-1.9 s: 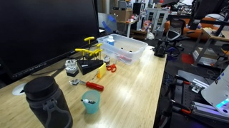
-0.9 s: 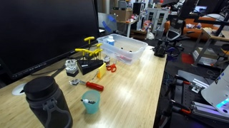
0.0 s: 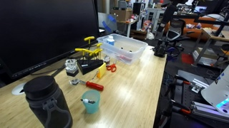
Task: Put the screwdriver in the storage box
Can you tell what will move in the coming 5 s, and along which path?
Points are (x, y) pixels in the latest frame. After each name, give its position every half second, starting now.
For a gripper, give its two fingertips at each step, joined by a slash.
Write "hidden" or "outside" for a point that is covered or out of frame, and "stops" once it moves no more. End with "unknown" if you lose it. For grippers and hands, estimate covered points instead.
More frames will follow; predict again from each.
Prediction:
gripper: (160, 26)/(159, 31) (146, 32)/(145, 38) (129, 48)/(129, 56) (129, 47)/(129, 55) (121, 55)/(120, 64) (106, 64)/(104, 74) (106, 64)/(104, 73) (103, 66)/(100, 75) (97, 75)/(93, 85) (98, 83)/(95, 94) (97, 86)/(95, 98)

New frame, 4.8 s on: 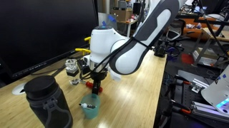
red-handled screwdriver: (92, 86) (92, 86) (92, 86) (91, 86) (92, 74) (94, 60) (102, 51) (115, 46) (120, 44) (123, 43) (128, 41)
gripper: (97, 86)/(95, 98) (98, 83)/(96, 95) (96, 85)/(95, 93) (96, 86)/(95, 90) (95, 75)/(94, 79) (96, 64)/(95, 68) (105, 47)/(103, 51) (122, 44)/(120, 47) (124, 44)/(121, 48) (125, 43)/(123, 47) (132, 40)/(129, 43)

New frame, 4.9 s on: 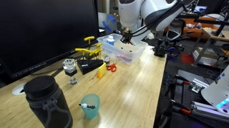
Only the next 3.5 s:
red-handled screwdriver: (127, 41) (128, 42) (127, 46) (126, 48) (125, 50) stops
gripper: (130, 40)/(128, 43) (133, 43)/(131, 45) (132, 46)/(129, 48) (129, 50)/(126, 52) (129, 51)/(124, 54) (129, 44)/(120, 49) (131, 36)/(121, 41) (132, 40)/(123, 45)

